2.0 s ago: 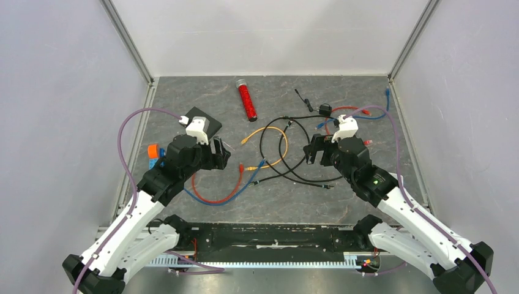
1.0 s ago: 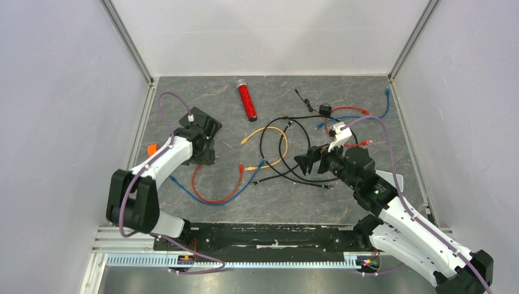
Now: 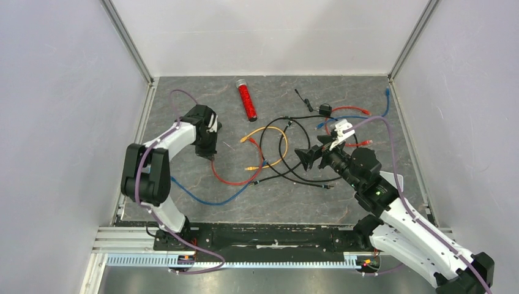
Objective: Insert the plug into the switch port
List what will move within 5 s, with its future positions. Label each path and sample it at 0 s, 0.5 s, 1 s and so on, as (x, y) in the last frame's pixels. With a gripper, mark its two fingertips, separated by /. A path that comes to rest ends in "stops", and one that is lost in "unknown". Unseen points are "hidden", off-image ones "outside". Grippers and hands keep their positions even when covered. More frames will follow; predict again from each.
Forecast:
red ethernet cable: (240, 168) (259, 152) (270, 158) (275, 174) (274, 180) (273, 182) (252, 181) (235, 160) (232, 160) (225, 157) (218, 155)
robot's left gripper: (213, 159)/(213, 159) (233, 139)/(233, 139) (247, 139)/(247, 139) (256, 152)/(256, 152) (257, 155)/(257, 155) (259, 155)/(259, 155) (253, 146)/(256, 148) (249, 143)/(254, 152) (248, 135)/(253, 143) (251, 137)/(255, 144) (252, 139)/(254, 142)
robot's right gripper: (296, 148)/(317, 135) (276, 135)/(291, 115) (266, 134)/(266, 116) (262, 139)/(258, 120) (265, 149)/(260, 132) (263, 146)/(261, 140) (263, 142)/(263, 141) (262, 128)/(262, 128) (261, 131)/(262, 130) stops

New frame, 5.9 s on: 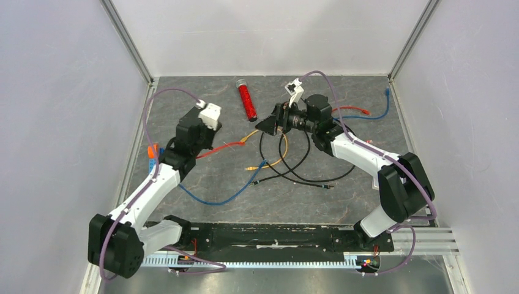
red ethernet cable: (207, 151) (197, 143) (187, 135) (187, 136) (188, 137) (191, 139) (193, 140) (196, 139) (198, 137) (201, 136) (203, 134)
robot's left gripper: (213, 131)/(213, 131) (188, 144)/(188, 144) (190, 141)/(190, 141) (190, 147)/(190, 147) (194, 147)/(194, 147) (199, 149)/(199, 149) (200, 150)/(200, 150) (200, 147)/(200, 147) (204, 147)/(204, 147) (208, 146)/(208, 146) (209, 143)/(209, 143)
robot's right gripper: (257, 125)/(268, 120) (242, 112)/(255, 107) (238, 120)/(251, 114) (232, 115)/(245, 109) (225, 115)/(237, 110) (221, 122)/(232, 119) (217, 122)/(228, 119) (216, 123)/(226, 120) (217, 119)/(227, 117) stops

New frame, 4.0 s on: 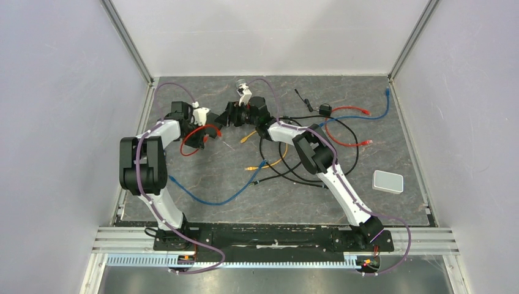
red ethernet cable: (198, 137) (200, 136) (203, 135) (204, 133) (203, 131) (186, 124) (178, 95) (182, 98) (187, 103) (197, 120) (208, 131)
black network switch: (205, 123) (206, 122) (208, 121) (207, 119) (207, 118) (204, 116) (204, 116) (208, 117) (212, 120) (224, 136) (232, 143)
robot's left gripper: (204, 147)/(204, 147) (208, 146)/(208, 146) (209, 143)/(209, 143) (209, 141)/(209, 141) (211, 140)/(211, 140) (182, 134)/(182, 134) (178, 105)/(178, 105) (189, 110)/(189, 110) (197, 113)/(197, 113) (210, 133)/(210, 133) (211, 126)/(211, 126)
robot's right gripper: (216, 120)/(226, 117) (220, 119)/(227, 117) (219, 119)/(228, 116) (220, 112)/(231, 111) (221, 109)/(230, 109) (222, 114)/(232, 113) (223, 115)/(234, 114) (221, 108)/(233, 107) (223, 110)/(232, 109) (235, 132)/(243, 129) (238, 124)/(247, 118)

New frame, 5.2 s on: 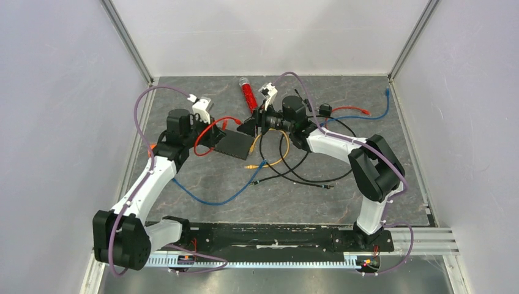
red ethernet cable: (212, 133) (216, 137) (218, 137) (219, 138) (220, 142) (221, 145) (222, 145) (222, 147) stops
robot's left gripper: (225, 134)/(225, 134) (234, 140)/(234, 140) (235, 142)/(235, 142) (234, 140)/(234, 140) (234, 147)/(234, 147) (235, 147)/(235, 147) (237, 147)/(237, 147) (234, 146)/(237, 148) (233, 141)/(238, 145) stops
robot's right gripper: (239, 127)/(245, 121) (236, 129)/(241, 124) (236, 130)/(242, 125) (251, 123)/(258, 120) (253, 118)/(259, 115) (244, 129)/(248, 127) (239, 135)/(243, 134) stops

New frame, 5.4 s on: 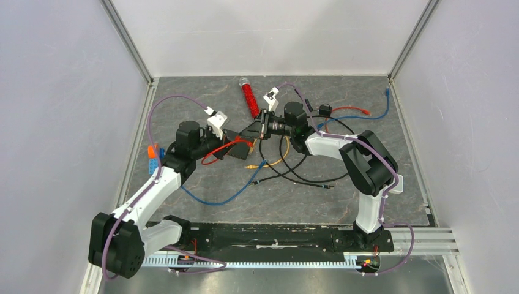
red ethernet cable: (224, 149) (224, 150) (224, 151) (223, 154) (222, 158) (225, 164) (230, 166) (234, 167) stops
robot's left gripper: (235, 143)/(235, 143) (234, 146)/(236, 148) (234, 146)/(236, 148) (236, 147)/(236, 147) (223, 159)/(223, 159) (229, 170)/(229, 170) (236, 169)/(236, 169) (239, 172)/(239, 172) stops
robot's right gripper: (241, 133)/(241, 133) (241, 134)/(241, 134) (241, 135)/(241, 135) (242, 136)/(243, 136) (256, 121)/(263, 120) (247, 129)/(254, 125) (235, 134)/(241, 129) (234, 139)/(238, 133) stops

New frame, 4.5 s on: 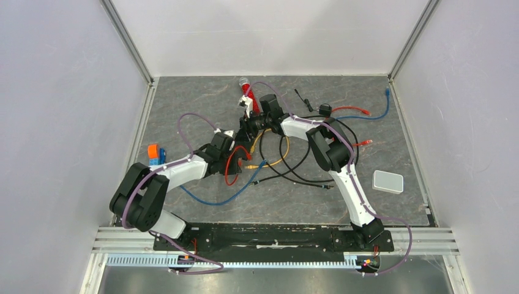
red ethernet cable: (235, 163) (235, 164) (234, 164) (234, 165) (236, 165) (238, 166) (240, 167) (242, 168) (244, 169) (244, 171) (241, 172)
robot's left gripper: (240, 172)/(240, 172) (240, 172)/(240, 172) (238, 173)/(238, 173) (239, 173)/(239, 173) (240, 174)/(240, 174) (243, 174)/(243, 174) (243, 174)/(243, 174) (246, 177)/(246, 177) (246, 177)/(246, 177) (251, 175)/(251, 175) (243, 177)/(244, 177)
robot's right gripper: (234, 141)/(238, 135) (235, 141)/(238, 135) (236, 142)/(238, 135) (237, 143)/(238, 138) (237, 144)/(239, 139) (238, 145)/(240, 140) (240, 144)/(242, 140) (243, 147)/(244, 143) stops

